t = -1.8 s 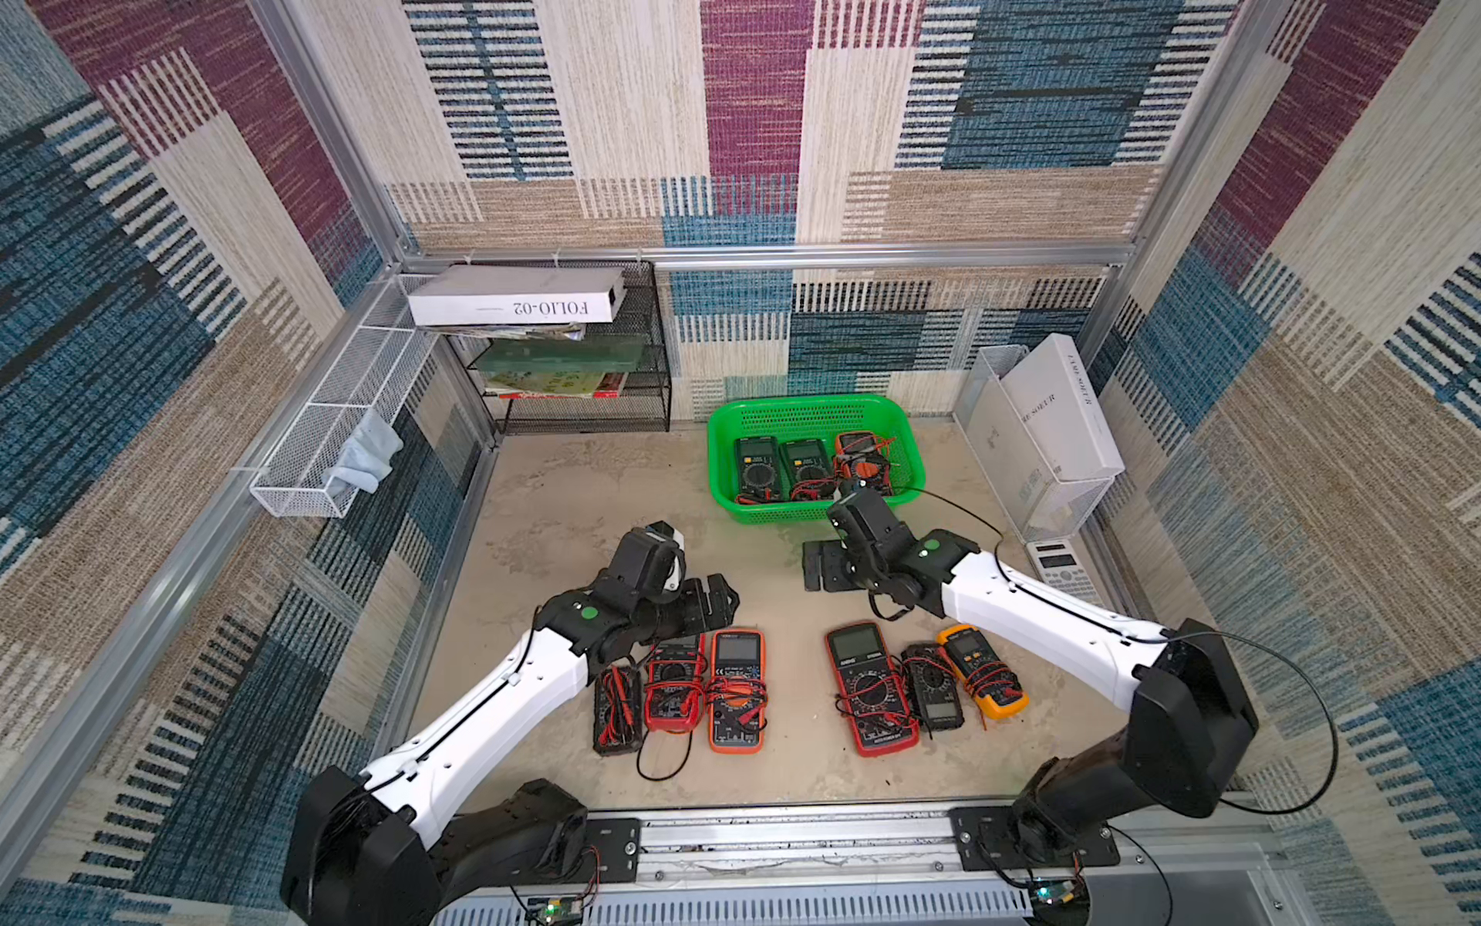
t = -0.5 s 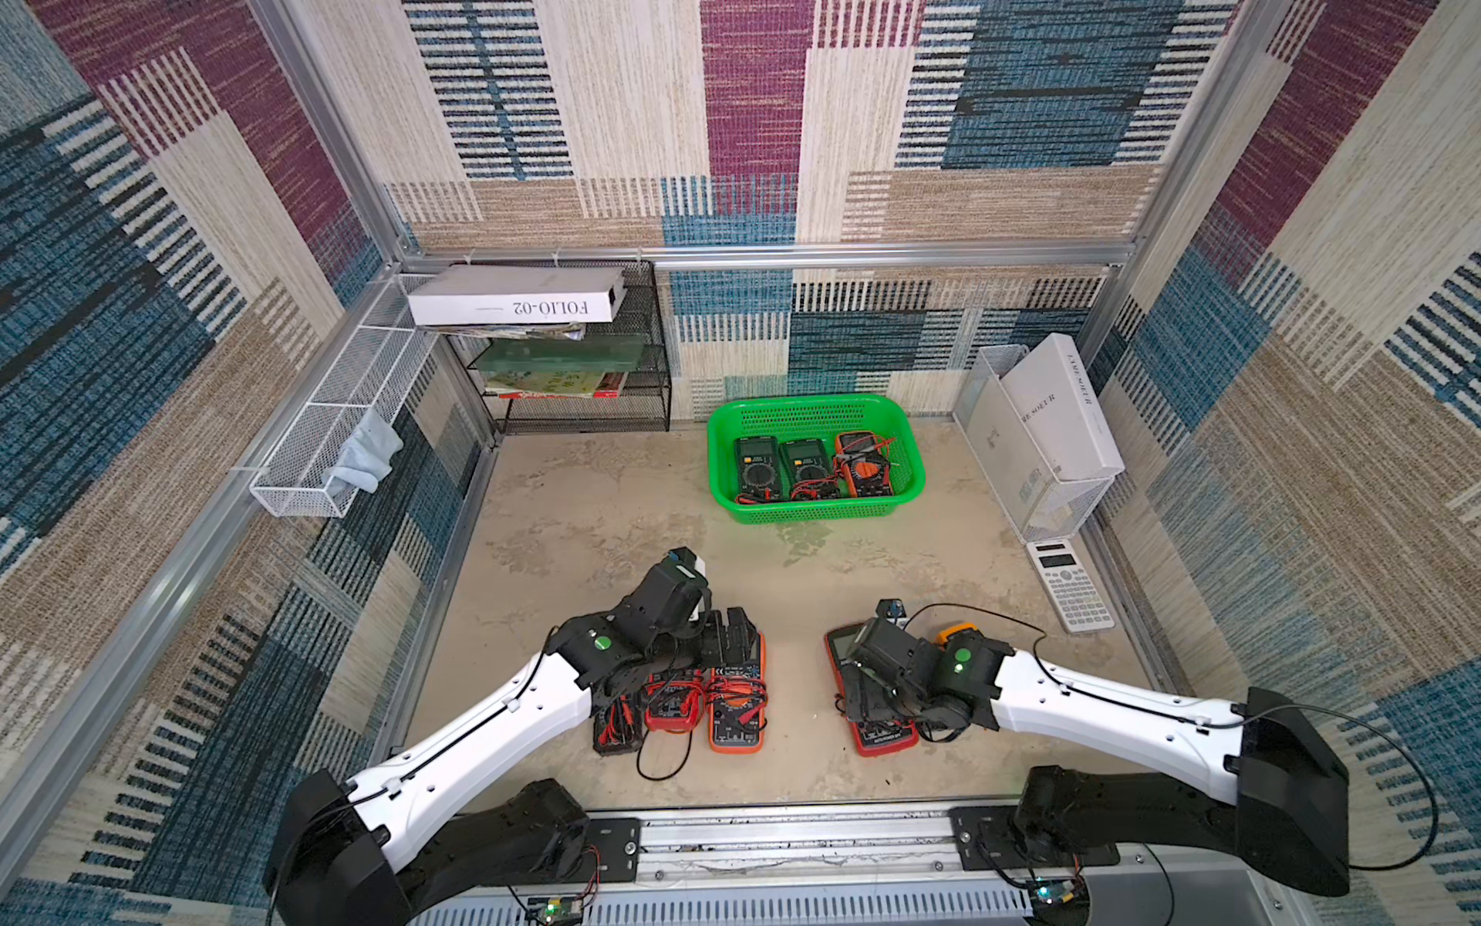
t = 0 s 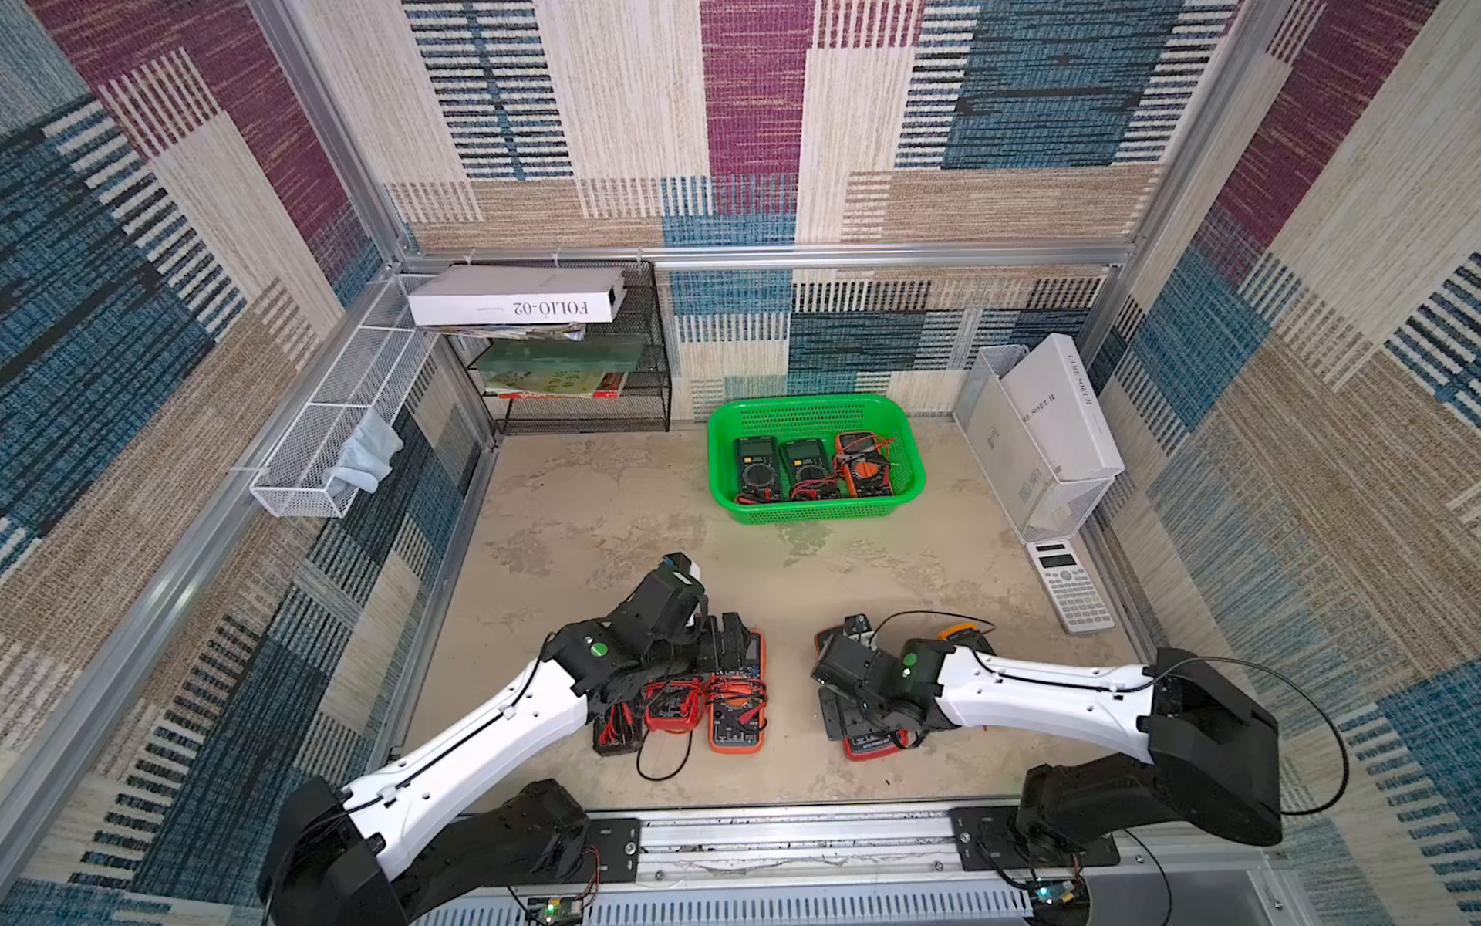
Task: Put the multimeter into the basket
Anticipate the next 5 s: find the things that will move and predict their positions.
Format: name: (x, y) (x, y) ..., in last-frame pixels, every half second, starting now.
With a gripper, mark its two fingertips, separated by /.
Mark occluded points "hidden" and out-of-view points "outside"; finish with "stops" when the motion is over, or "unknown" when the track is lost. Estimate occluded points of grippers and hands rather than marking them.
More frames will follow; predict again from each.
large dark red multimeter: (859, 692) (840, 685) (828, 667) (824, 630) (824, 567) (808, 504) (782, 450) (760, 438) (754, 454) (747, 469) (741, 485)
robot's left gripper: (689, 646)/(748, 638) (685, 649)/(745, 641) (679, 644)/(739, 636) (671, 628)/(733, 619) (657, 590)/(719, 580) (645, 580)/(706, 565) (648, 566)/(707, 550) stops
robot's right gripper: (832, 717)/(892, 707) (810, 713)/(867, 700) (802, 698)/(858, 687) (795, 660)/(851, 653) (792, 593)/(848, 591) (780, 515)/(832, 517) (748, 464)/(796, 466) (734, 454)/(780, 455) (729, 468)/(772, 471) (723, 494)/(767, 495) (717, 506)/(764, 506)

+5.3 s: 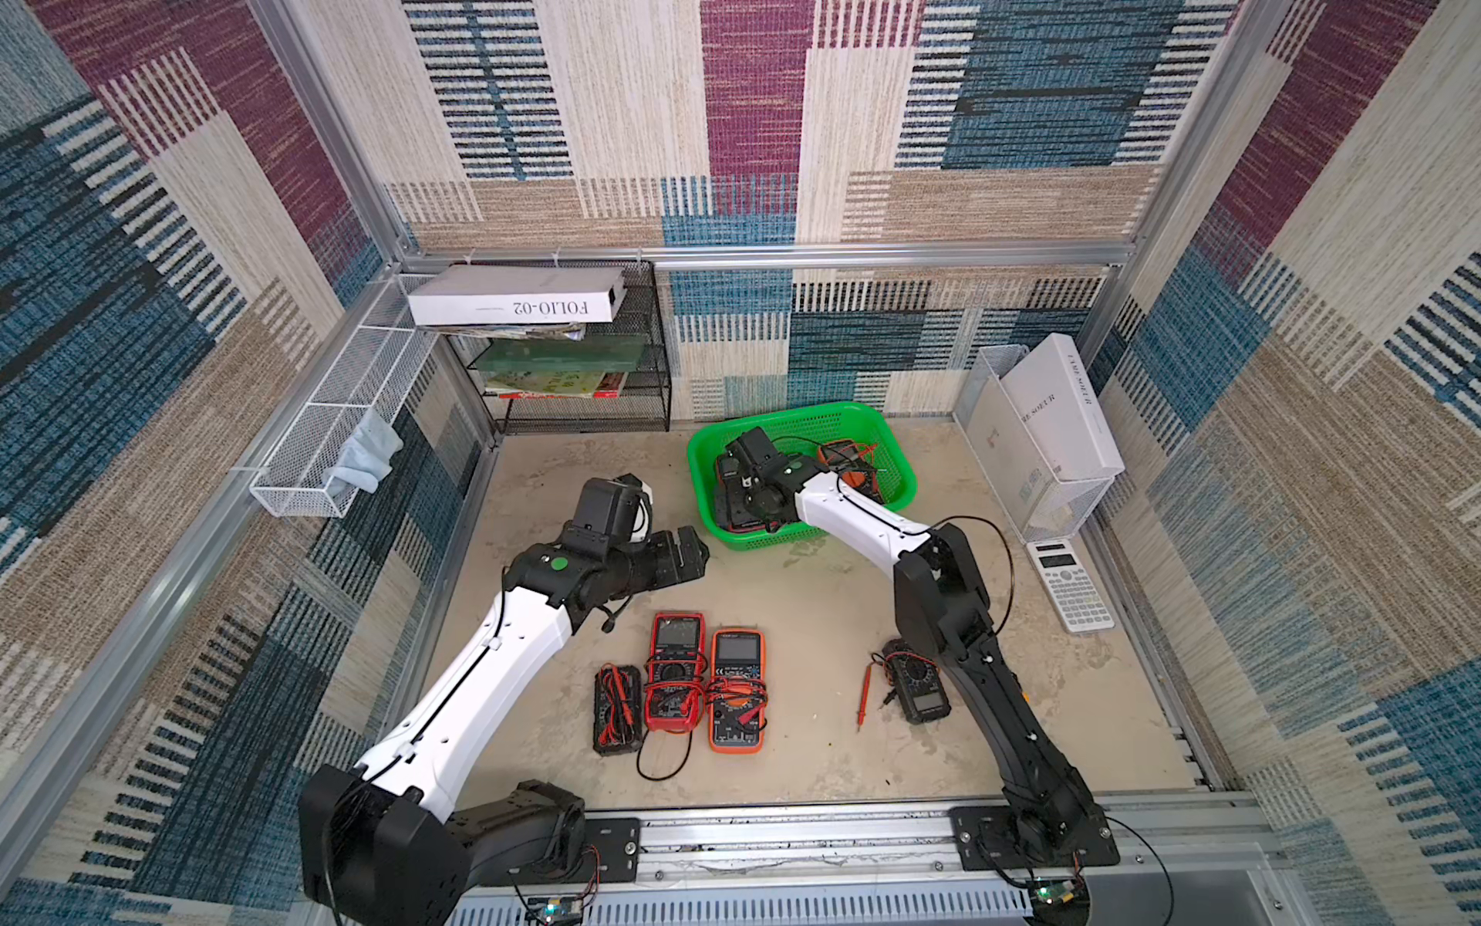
orange multimeter with red leads: (736, 690) (736, 690) (736, 690) (736, 690) (736, 690) (736, 690) (736, 690) (736, 690) (740, 688) (750, 681) (760, 662)
robot's left gripper: (650, 569)/(707, 552) (651, 569)/(707, 552) (651, 571)/(707, 554) (641, 594)/(698, 577) (634, 637)/(690, 617) (632, 666)/(686, 643) (628, 673)/(683, 650) (629, 671)/(683, 649) (629, 669)/(685, 648) (631, 664)/(685, 642) (639, 649)/(694, 629)
robot's right gripper: (716, 511)/(764, 508) (708, 502)/(756, 495) (709, 477)/(758, 470) (717, 511)/(770, 502) (711, 609)/(768, 597) (710, 644)/(770, 638) (705, 650)/(763, 645) (711, 657)/(768, 653) (712, 659)/(759, 656) (719, 652)/(769, 647) (726, 636)/(777, 630)

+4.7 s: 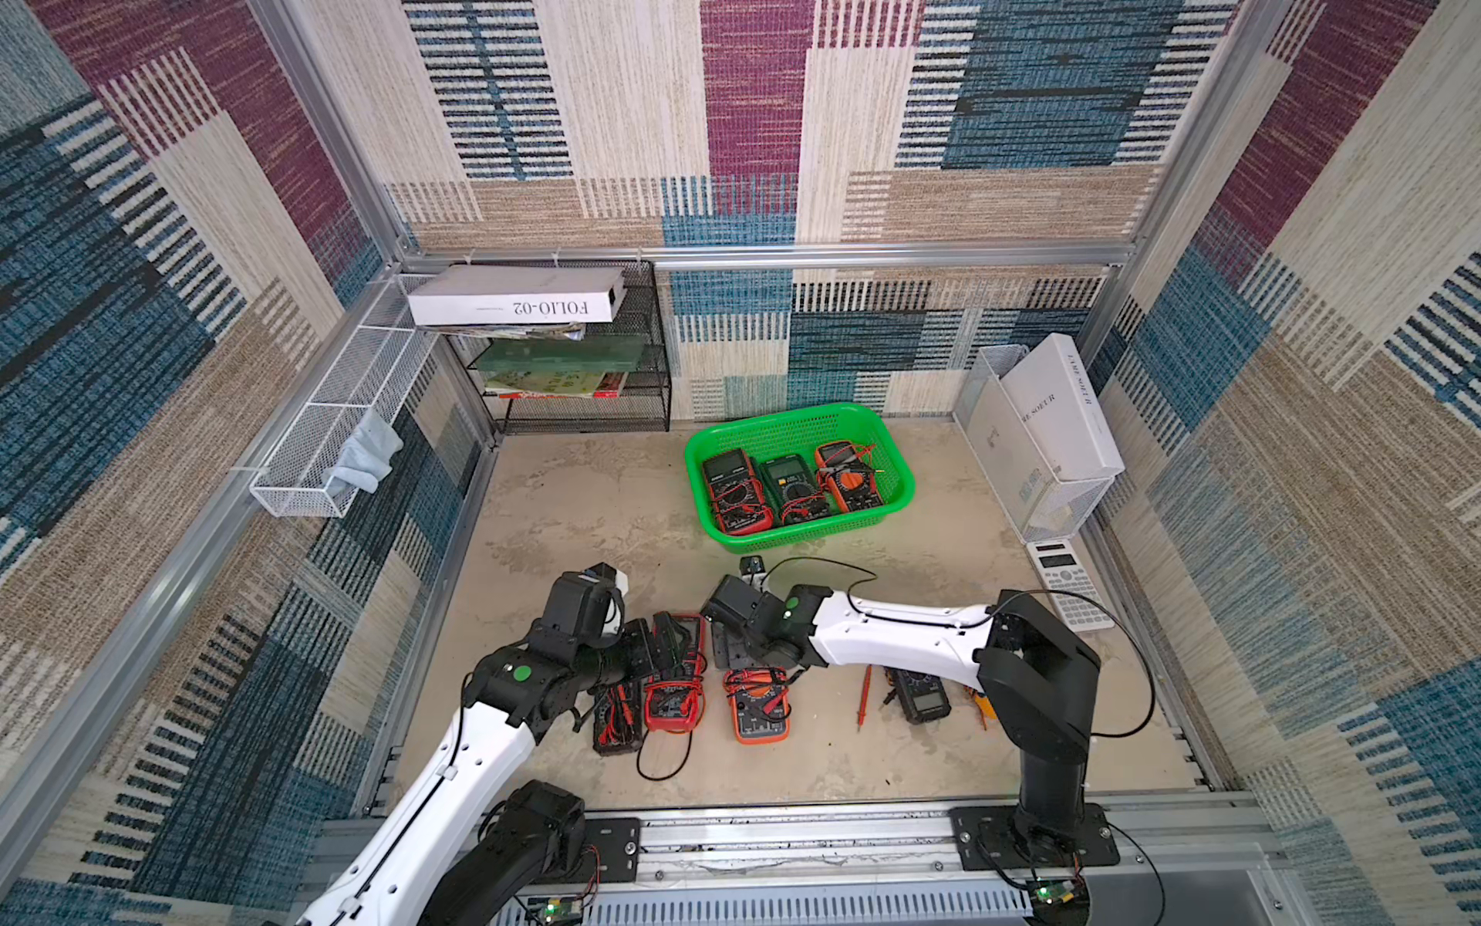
orange multimeter with red leads: (754, 678) (764, 651) (787, 590) (817, 516) (805, 472) (795, 466) (791, 487) (789, 505) stops
robot's left gripper: (634, 658)/(689, 637) (642, 643)/(697, 623) (652, 616)/(705, 596) (667, 584)/(720, 567) (677, 577)/(730, 562) (681, 578)/(733, 563) (684, 578)/(736, 564) (689, 583)/(741, 570) (692, 584)/(745, 572) (687, 590)/(741, 579) (665, 618)/(722, 608)
robot's right gripper: (723, 648)/(774, 642) (730, 618)/(781, 612) (754, 554)/(805, 552) (790, 484)/(838, 488) (782, 434)/(826, 436) (767, 437)/(809, 435) (761, 466)/(802, 460) (757, 491)/(805, 485) (760, 479)/(807, 476) (755, 463)/(805, 460) (728, 503)/(781, 496)

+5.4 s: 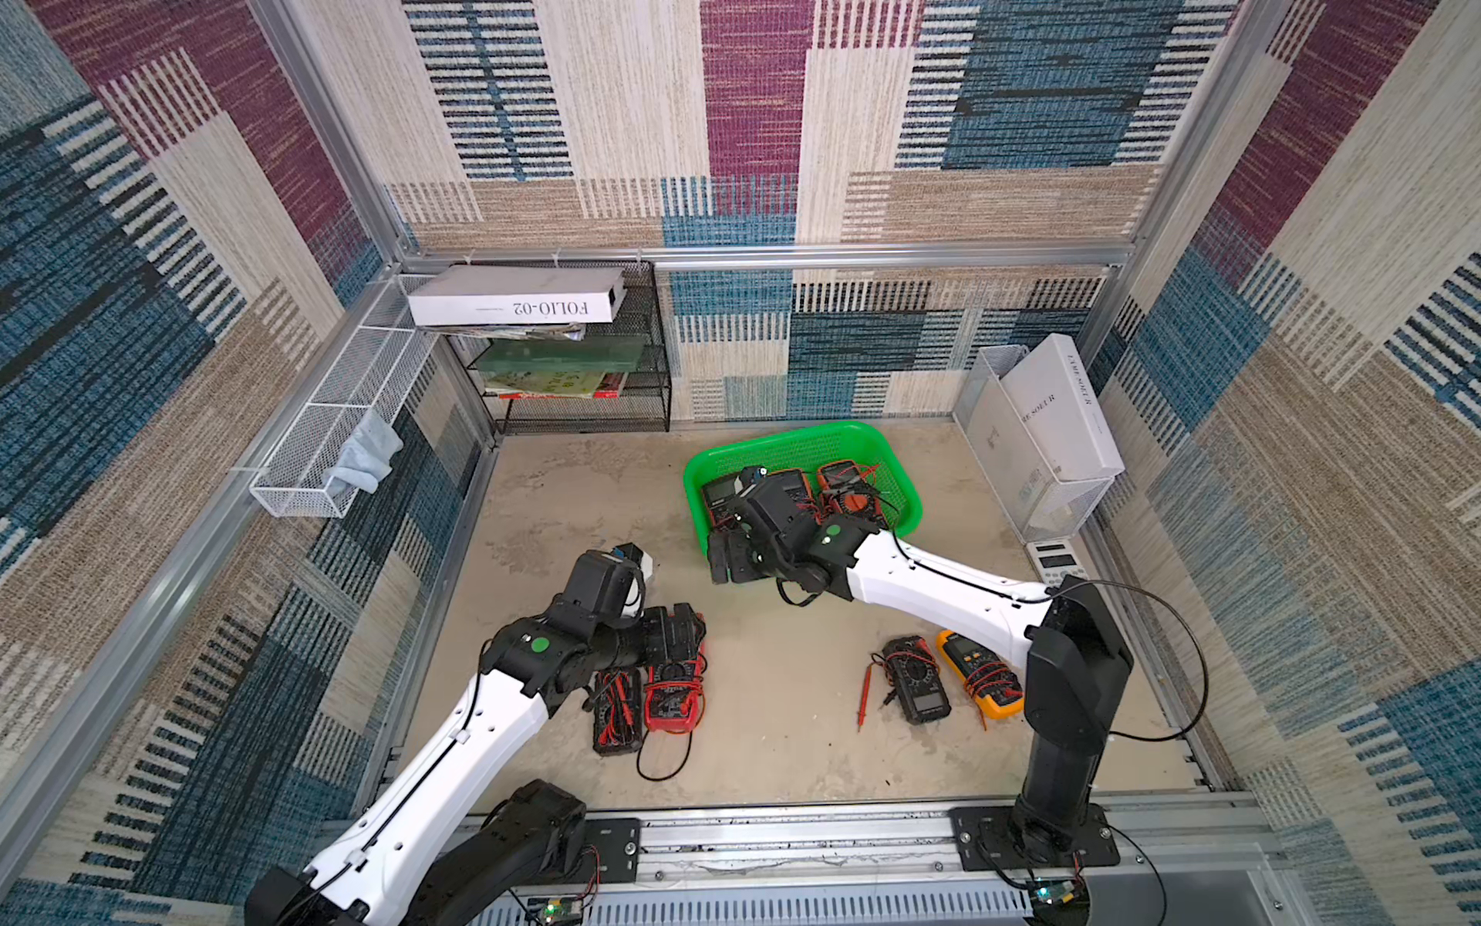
red multimeter with looped black lead: (673, 671) (673, 671) (673, 671) (673, 671) (674, 671) (685, 660) (709, 631) (734, 602) (790, 544) (848, 494) (872, 461)
robot's left gripper: (645, 639)/(704, 629) (614, 661)/(675, 644) (584, 642)/(642, 612) (576, 640)/(629, 605) (577, 636)/(630, 602) (595, 635)/(645, 605) (606, 637)/(654, 608) (614, 627)/(660, 598) (643, 588)/(688, 564) (704, 546)/(752, 529) (739, 527)/(788, 514)
robot's right gripper: (709, 555)/(765, 547) (685, 628)/(744, 621) (653, 663)/(713, 655) (644, 678)/(703, 669) (644, 683)/(701, 673) (660, 684)/(709, 671) (682, 664)/(733, 650) (708, 609)/(759, 599) (759, 549)/(810, 546) (821, 493)/(869, 500) (849, 457)/(893, 466)

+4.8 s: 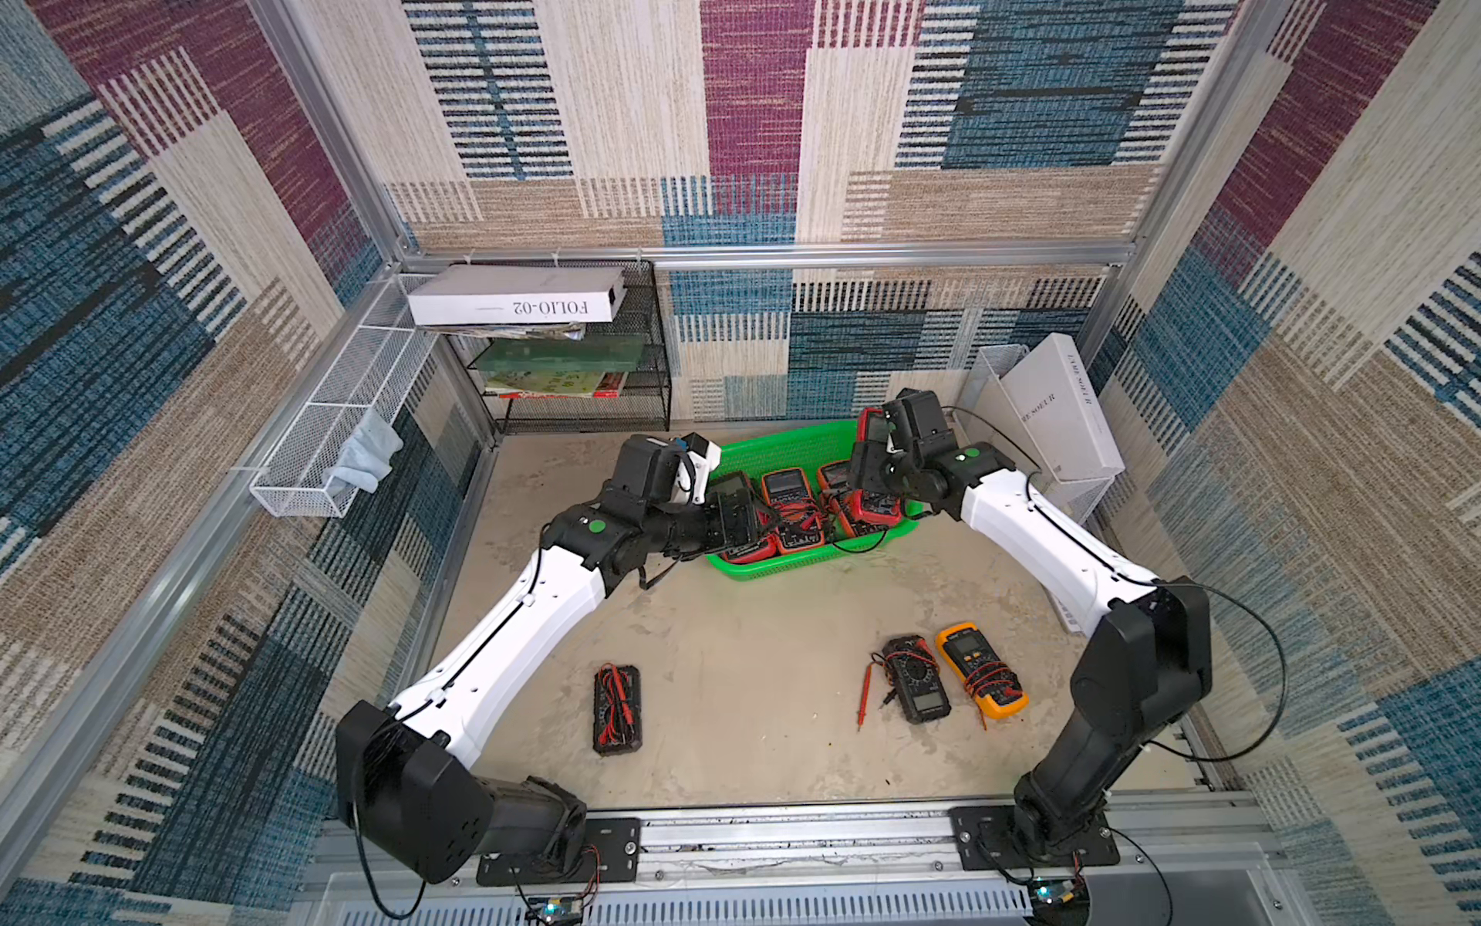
red multimeter with looped black lead: (877, 468) (864, 452) (854, 471) (847, 496) stops
robot's left gripper: (731, 534)/(780, 519) (744, 527)/(792, 514) (748, 532)/(797, 519) (755, 536)/(803, 525) (761, 543)/(810, 532) (752, 563)/(802, 553) (743, 583)/(793, 575) (734, 613)/(785, 605) (741, 628)/(793, 621) stops
robot's right gripper: (848, 466)/(894, 476) (838, 445)/(881, 451) (819, 477)/(860, 475) (821, 508)/(862, 505) (819, 523)/(869, 521) (824, 516)/(876, 516) (839, 500)/(893, 503) (868, 540)/(924, 545) (885, 607)/(941, 613) (883, 653)/(939, 657) (881, 679)/(938, 683)

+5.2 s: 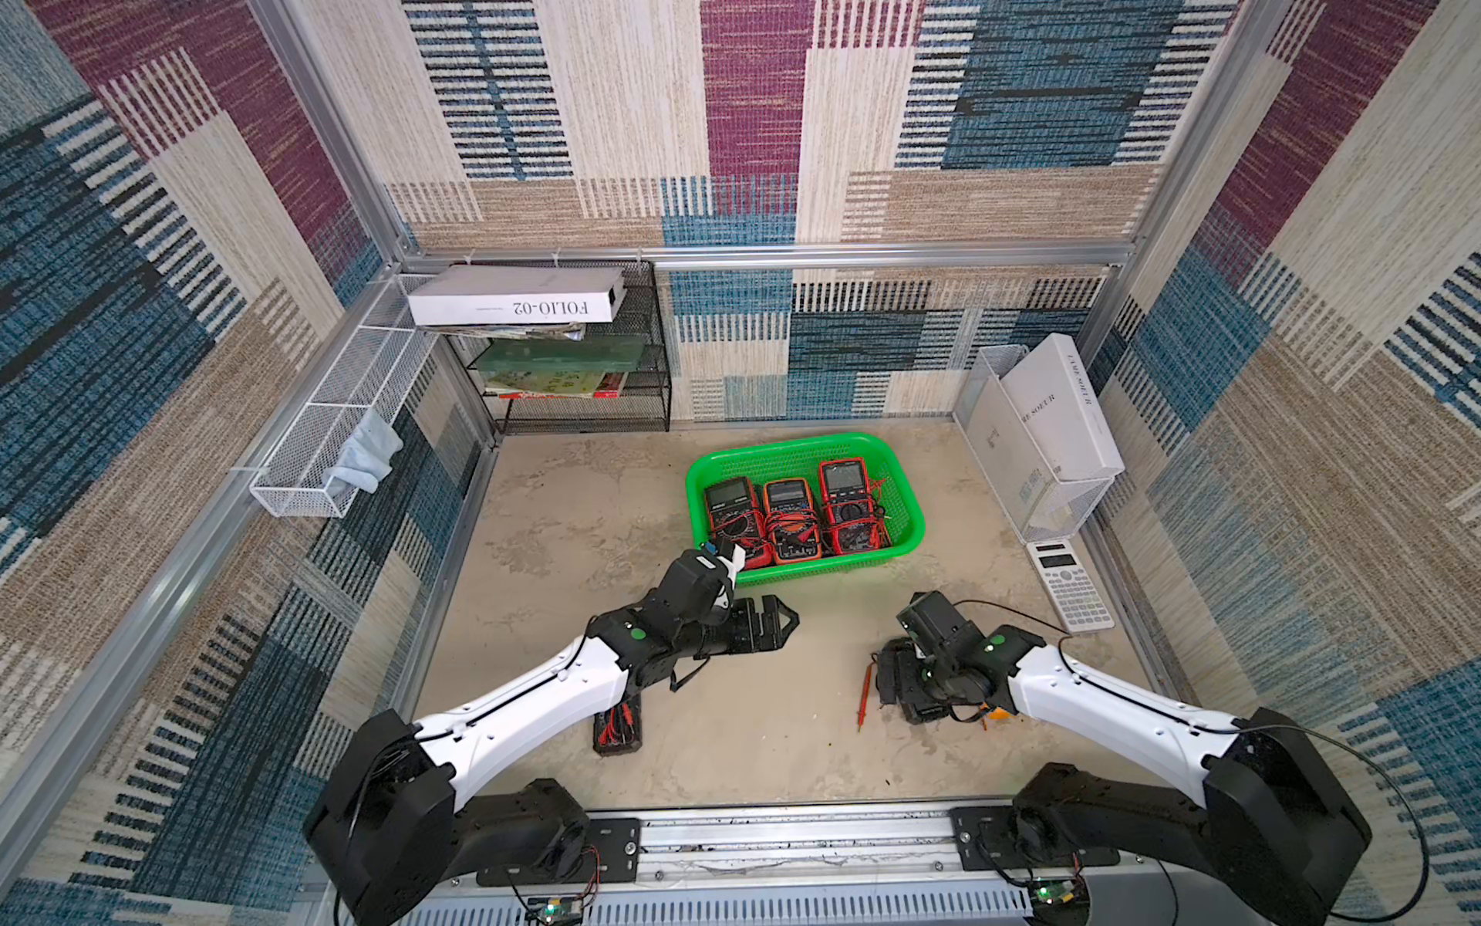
black multimeter with red probe: (914, 678) (907, 676) (903, 672) (896, 655) (889, 604) (891, 532) (882, 502) (863, 505) (854, 512) stops
robot's left gripper: (746, 627)/(798, 620) (737, 623)/(789, 618) (720, 621)/(774, 613) (716, 614)/(770, 606) (718, 583)/(772, 574) (723, 566)/(775, 555) (729, 552)/(779, 543) stops
robot's right gripper: (878, 684)/(935, 687) (881, 687)/(922, 688) (880, 684)/(919, 685) (873, 667)/(912, 667) (860, 615)/(900, 615) (863, 540)/(904, 541) (858, 506)/(898, 507) (837, 509)/(874, 508) (832, 518)/(878, 516) (829, 518)/(882, 515) (835, 508)/(890, 508)

